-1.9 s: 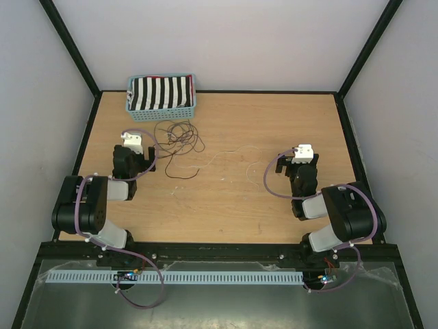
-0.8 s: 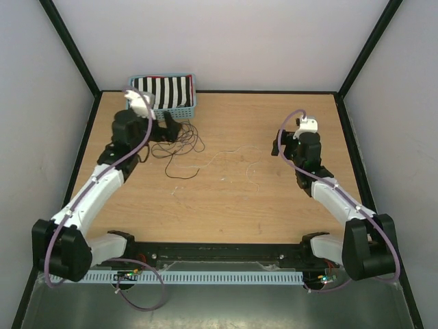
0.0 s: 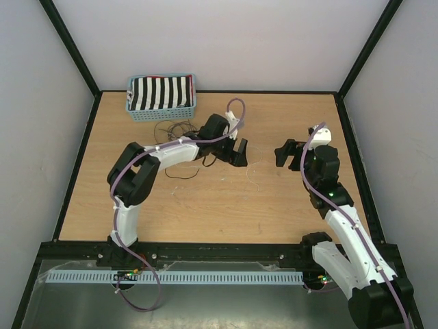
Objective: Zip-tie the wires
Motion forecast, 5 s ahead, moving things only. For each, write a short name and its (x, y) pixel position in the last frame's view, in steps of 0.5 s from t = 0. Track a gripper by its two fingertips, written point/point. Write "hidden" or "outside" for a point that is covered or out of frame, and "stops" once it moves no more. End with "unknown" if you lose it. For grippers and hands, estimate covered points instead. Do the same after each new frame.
thin white wire: (214, 156) (214, 156) (214, 156) (210, 156) (202, 154) (187, 153) stops
translucent zip tie: (250, 176) (250, 176) (249, 178) (243, 184) (239, 188) (239, 188) (239, 188) (239, 188) hidden hidden hidden
robot's left gripper: (232, 157)/(246, 164) (240, 165)/(253, 172) (249, 170)/(249, 170) (238, 150)/(238, 150) (217, 138)/(217, 138) (159, 150)/(159, 150) (151, 159)/(158, 159) (138, 150)/(157, 147) (154, 165)/(173, 161) (180, 184)/(198, 182) (186, 175)/(204, 175)
robot's right gripper: (276, 150)/(298, 150) (276, 151)/(298, 152) (277, 151)/(298, 152) (272, 156)/(293, 156) (257, 167)/(275, 168) (247, 177)/(264, 175) (236, 172)/(253, 167) (242, 168)/(246, 167) (259, 148)/(259, 148) (293, 138)/(293, 138) (281, 141)/(290, 141)

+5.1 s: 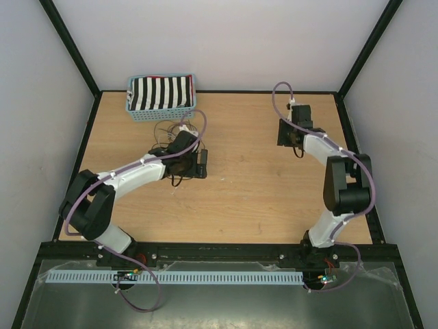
black wire: (179, 152) (177, 145) (174, 138) (171, 130) (169, 128) (167, 126) (164, 125) (164, 125) (160, 121) (154, 100) (153, 85)
thin white wire: (186, 154) (183, 155) (180, 156) (177, 156) (177, 159) (177, 159) (177, 159) (177, 159) (177, 159) (173, 149) (175, 146)
robot's left gripper: (187, 173)/(205, 175) (190, 173)/(201, 176) (193, 147)/(193, 147) (150, 81)/(151, 81) (151, 74)/(151, 74) (146, 74)/(146, 74) (139, 74)/(139, 74) (136, 74)/(136, 74) (129, 74)/(129, 74) (114, 89)/(114, 89) (114, 91)/(114, 91)
robot's right gripper: (279, 141)/(289, 142) (270, 143)/(280, 144) (258, 148)/(268, 147) (211, 157)/(223, 147) (167, 148)/(176, 133) (149, 141)/(159, 127) (164, 158)/(172, 145) (160, 147)/(170, 133) (156, 136)/(156, 136) (152, 91)/(152, 91) (172, 92)/(172, 92)

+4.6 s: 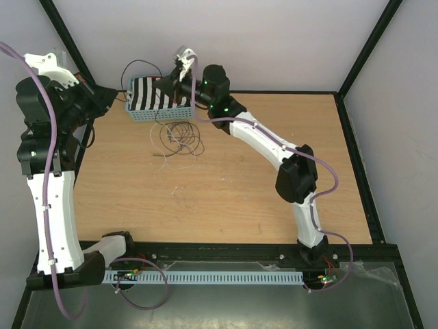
black wire: (152, 95) (154, 82) (157, 78) (163, 87) (156, 112) (147, 129) (147, 128) (148, 126) (150, 127) (161, 133) (183, 145)
thin white wire: (172, 147) (176, 145) (181, 143) (189, 140) (189, 143) (186, 147) stops
robot's left gripper: (114, 90)/(114, 90) (114, 91)/(114, 91) (114, 94)/(114, 94) (111, 93)/(112, 93) (92, 64)/(92, 64) (85, 66)/(85, 66) (89, 65)/(89, 65) (93, 65)/(93, 65) (98, 74)/(99, 74) (107, 90)/(107, 90) (129, 135)/(129, 135)
robot's right gripper: (155, 83)/(155, 83) (172, 82)/(172, 82) (163, 44)/(163, 44) (173, 65)/(173, 65) (183, 128)/(190, 121) (192, 131)/(205, 115) (176, 168)/(181, 149) (164, 160)/(168, 148) (165, 146)/(165, 146) (182, 154)/(182, 154) (240, 149)/(240, 149)

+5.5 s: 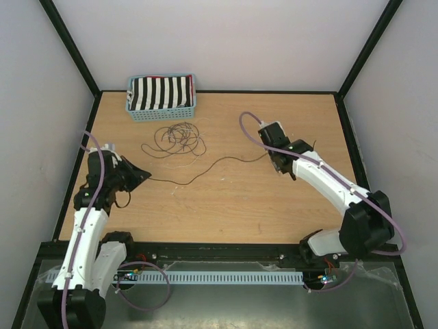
black wire: (224, 163) (226, 178) (226, 182) (224, 184) (220, 184) (216, 188) (222, 186) (228, 183) (234, 180) (243, 179) (241, 181)
robot's left gripper: (149, 174)/(149, 174) (147, 181)/(147, 181) (144, 185)/(144, 185) (144, 186)/(144, 186) (144, 183)/(144, 183) (144, 183)/(144, 182) (145, 182)/(145, 182) (145, 182)/(145, 182) (144, 184)/(144, 184) stops
robot's right gripper: (288, 164)/(288, 164) (293, 178)/(293, 178) (291, 187)/(291, 187) (291, 189)/(291, 189) (284, 191)/(296, 183) (270, 182)/(286, 173) (255, 174)/(271, 167) (262, 174)/(268, 172) (306, 167)/(306, 167) (326, 169)/(326, 169) (323, 175)/(323, 175)

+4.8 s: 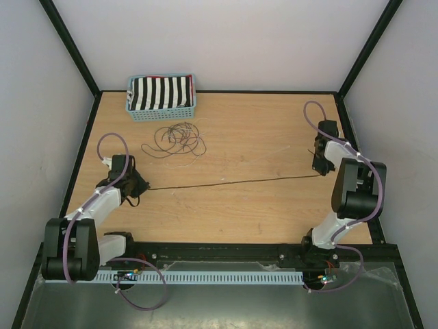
black wire: (243, 180) (237, 184) (224, 196) (216, 204) (216, 204) (216, 204) (216, 204) (218, 204) (222, 194) (226, 190) (227, 190)
robot's right gripper: (324, 173)/(324, 173) (324, 174)/(327, 174) (312, 166)/(322, 168) (259, 160)/(270, 158) (242, 190)/(256, 181) (238, 193)/(250, 184) (238, 187)/(248, 180) (247, 180)/(247, 180) (280, 153)/(280, 153) (301, 152)/(301, 152) (299, 156)/(301, 155)

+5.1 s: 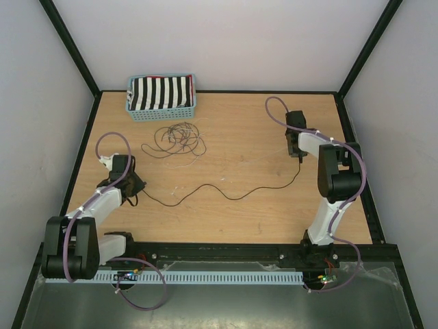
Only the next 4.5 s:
robot's left gripper: (140, 186)/(141, 186) (138, 187)/(143, 183) (126, 181)/(138, 169) (125, 153)/(139, 143) (140, 154)/(152, 147) (149, 152)/(155, 148) (153, 122)/(153, 122) (150, 91)/(150, 91) (159, 103)/(159, 103) (163, 108)/(164, 107)
robot's right gripper: (299, 156)/(302, 155) (293, 155)/(301, 154) (277, 151)/(293, 151) (268, 143)/(285, 143) (268, 143)/(284, 144) (266, 145)/(282, 145) (263, 142)/(277, 142) (242, 135)/(252, 135) (210, 119)/(214, 121) (195, 105)/(198, 110)

